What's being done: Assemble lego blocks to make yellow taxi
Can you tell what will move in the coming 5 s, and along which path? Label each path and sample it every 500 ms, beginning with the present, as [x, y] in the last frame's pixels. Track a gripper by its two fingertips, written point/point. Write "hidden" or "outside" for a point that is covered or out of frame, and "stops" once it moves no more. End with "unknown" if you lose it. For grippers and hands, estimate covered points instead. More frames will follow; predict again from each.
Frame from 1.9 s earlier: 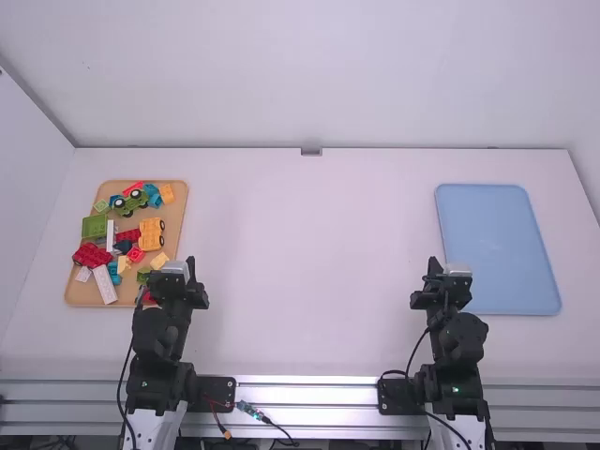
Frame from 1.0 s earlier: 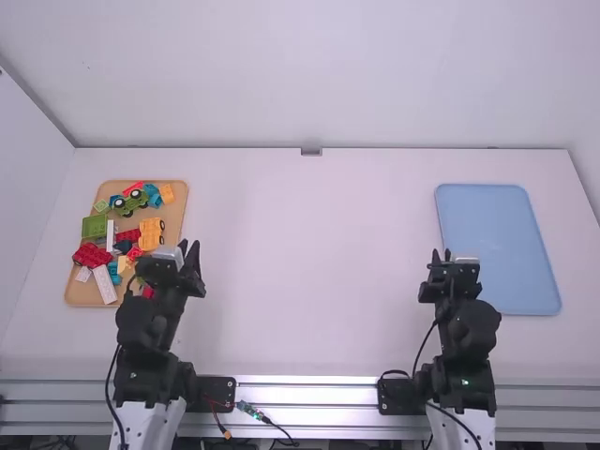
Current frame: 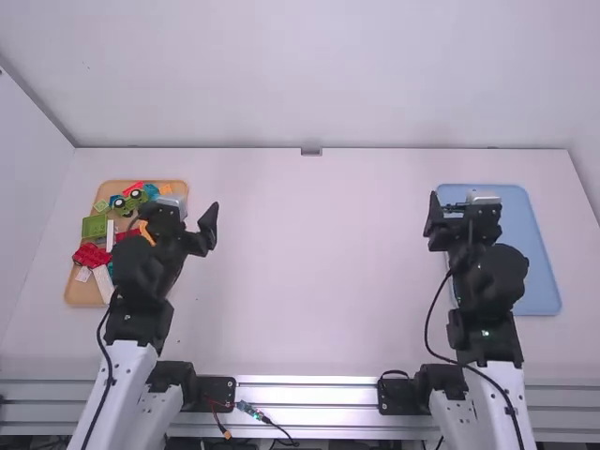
robot's left gripper: [184, 198]/[215, 204] [183, 209]/[220, 208] [181, 201]/[219, 197] [163, 213]/[200, 196] [125, 220]/[161, 197] [116, 242]/[152, 225] [124, 238]/[160, 229] [136, 245]/[171, 236] stops
robot's right gripper: [434, 193]/[470, 191] [415, 196]/[458, 195] [404, 201]/[447, 200] [394, 202]/[436, 198] stops

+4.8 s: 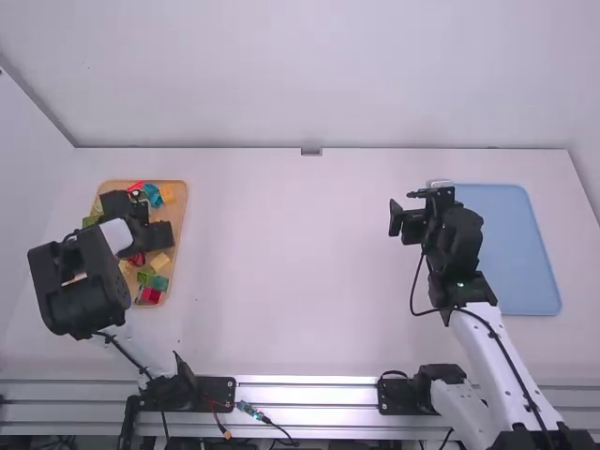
yellow wheeled car base: [152, 234] [152, 234] [152, 234] [152, 234] [151, 233] [156, 224] [201, 222] [279, 244] [291, 270] [292, 278] [292, 278]
robot's left gripper: [137, 245]/[171, 237] [139, 246]/[171, 239] [139, 242]/[169, 237] [143, 242]/[166, 238] [144, 241]/[165, 237] [139, 235]/[160, 229] [187, 205]/[209, 208] [268, 241]/[275, 261] [285, 260]/[285, 281] [287, 266]/[286, 294] [276, 237]/[278, 271]

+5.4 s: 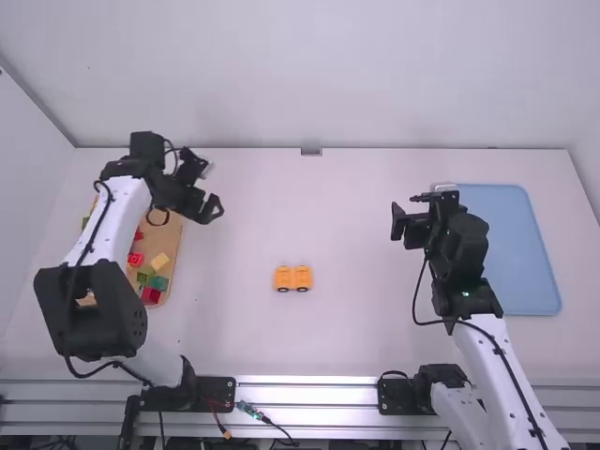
pale yellow brick: [159, 261] [159, 261] [159, 261] [159, 261] hidden hidden hidden hidden hidden [172, 242] [221, 242]
robot's left gripper: [196, 197]/[225, 212] [151, 243]/[187, 249] [137, 254]/[172, 253] [139, 245]/[172, 254] [137, 245]/[165, 258] [147, 255]/[170, 267] [149, 254]/[171, 266] [157, 260]/[169, 266] [159, 260]/[167, 264] [163, 239]/[171, 243] [225, 241]/[230, 248]
robot's right gripper: [394, 203]/[438, 198] [391, 204]/[434, 198] [383, 205]/[426, 197] [386, 203]/[429, 195] stops

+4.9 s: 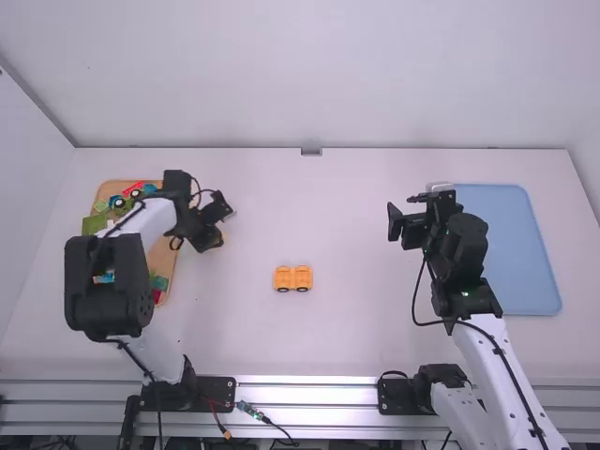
pale yellow brick: [216, 236] [245, 264] [244, 271] stops
robot's left gripper: [214, 236]/[219, 242] [244, 260]/[246, 269] [243, 269]/[245, 283] [244, 238]/[251, 273] [234, 236]/[248, 273] [236, 250]/[249, 283] [238, 245]/[251, 277] [238, 245]/[251, 278] [238, 243]/[251, 276] [239, 245]/[253, 277] [243, 251]/[254, 279]
robot's right gripper: [390, 204]/[433, 197] [389, 205]/[432, 199] [389, 205]/[432, 198] [382, 212]/[424, 199] [348, 249]/[369, 218] [331, 266]/[342, 232] [317, 286]/[323, 252] [305, 292]/[309, 254] [294, 291]/[297, 257] [288, 299]/[293, 267] [291, 289]/[296, 267]

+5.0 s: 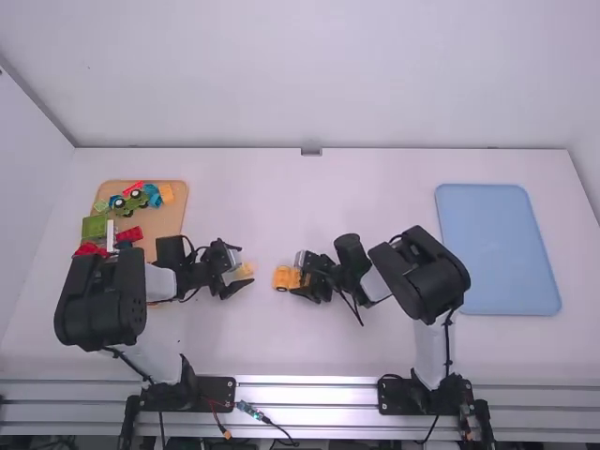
pale yellow brick: [243, 271] [243, 271] [243, 270] [242, 269] [243, 270] [243, 270] [243, 270] [259, 269] [270, 269] [275, 271] [280, 274]
robot's left gripper: [243, 251]/[254, 279] [242, 257]/[252, 281] [242, 259]/[249, 278] [242, 256]/[249, 276] [245, 262]/[251, 278] [246, 263]/[251, 276] [247, 265]/[250, 275] [256, 264]/[258, 273] [275, 267]/[276, 278] [281, 268]/[282, 279] [287, 270]/[287, 281]

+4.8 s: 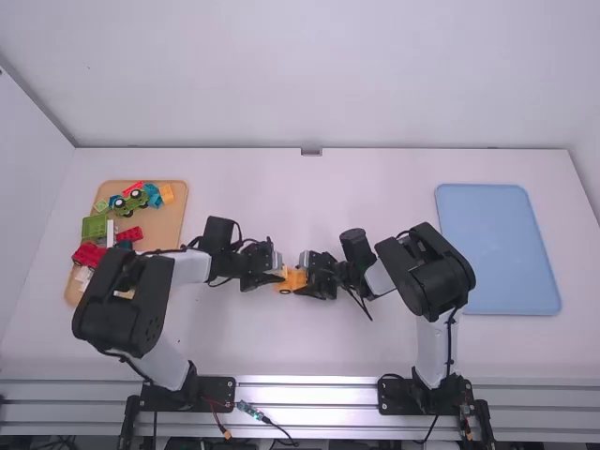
robot's left gripper: [284, 268]/[284, 278] [294, 274]/[293, 285] [292, 270]/[292, 280] [292, 271]/[293, 282] [291, 272]/[291, 282] [290, 273]/[290, 283] [289, 270]/[291, 287] [285, 255]/[289, 291] [287, 268]/[287, 268] [288, 276]/[288, 276] [290, 275]/[290, 275]

